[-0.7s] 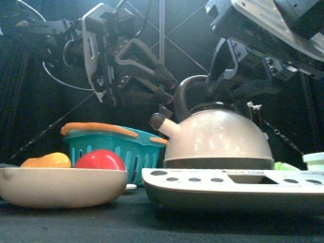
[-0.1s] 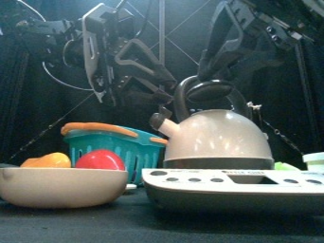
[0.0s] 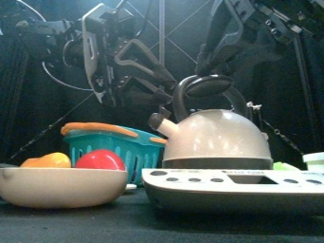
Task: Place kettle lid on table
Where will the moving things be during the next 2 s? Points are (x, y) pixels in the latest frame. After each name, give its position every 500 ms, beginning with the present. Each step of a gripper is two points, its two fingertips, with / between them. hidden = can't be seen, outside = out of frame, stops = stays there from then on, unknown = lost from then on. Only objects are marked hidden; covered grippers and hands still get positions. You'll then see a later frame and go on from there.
left gripper: (175, 85)/(172, 100) (164, 80)/(162, 95) (154, 75)/(153, 90) (144, 75)/(143, 90) (143, 75)/(142, 91)

